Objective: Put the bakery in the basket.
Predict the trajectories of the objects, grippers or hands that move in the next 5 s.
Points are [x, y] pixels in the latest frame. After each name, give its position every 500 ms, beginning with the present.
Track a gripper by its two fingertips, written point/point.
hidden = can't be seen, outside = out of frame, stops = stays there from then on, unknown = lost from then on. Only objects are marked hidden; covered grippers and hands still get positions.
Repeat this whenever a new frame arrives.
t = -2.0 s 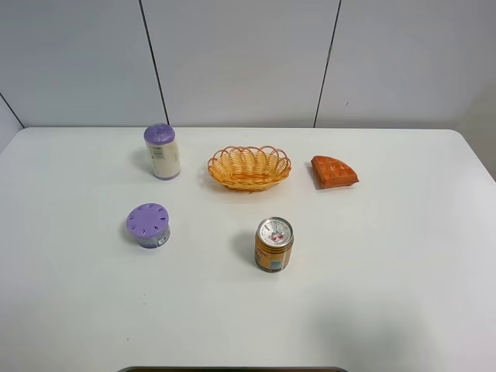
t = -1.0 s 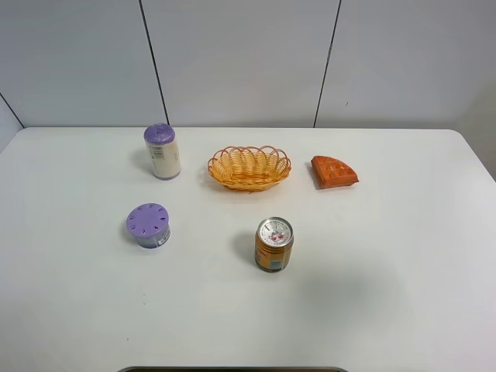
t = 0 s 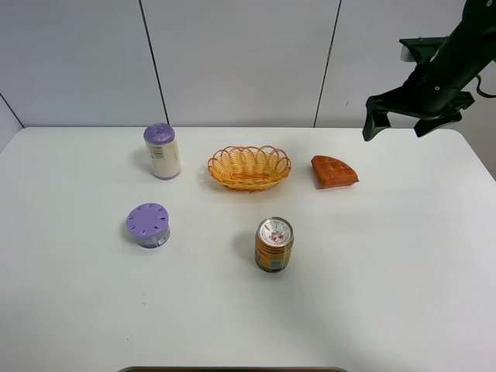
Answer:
orange waffle wedge: [334, 172] [334, 172] [334, 172] [334, 172] [334, 172] [334, 172] [334, 172] [335, 173] [335, 173] [335, 157] [300, 132]
black robot gripper: [366, 141]/[419, 137] [336, 153]/[381, 148] [325, 159]/[367, 154] [319, 164]/[360, 160] [314, 170]/[354, 165] [313, 175]/[352, 171] [314, 178]/[351, 173] [316, 180]/[350, 174] [318, 181]/[350, 175] [317, 166]/[350, 158] [280, 141]/[316, 132]

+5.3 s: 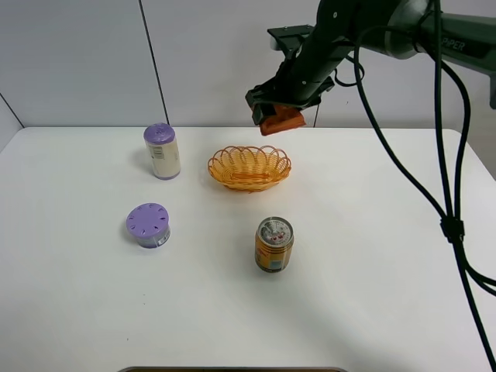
orange waffle wedge: [278, 115] [259, 145] [261, 160] [261, 165] stops
black robot gripper: [257, 125]/[295, 115] [238, 153]/[273, 144] [242, 168]/[275, 159] [241, 173]/[277, 164] [249, 158]/[292, 148] [270, 121]/[321, 109] outside outside outside outside outside

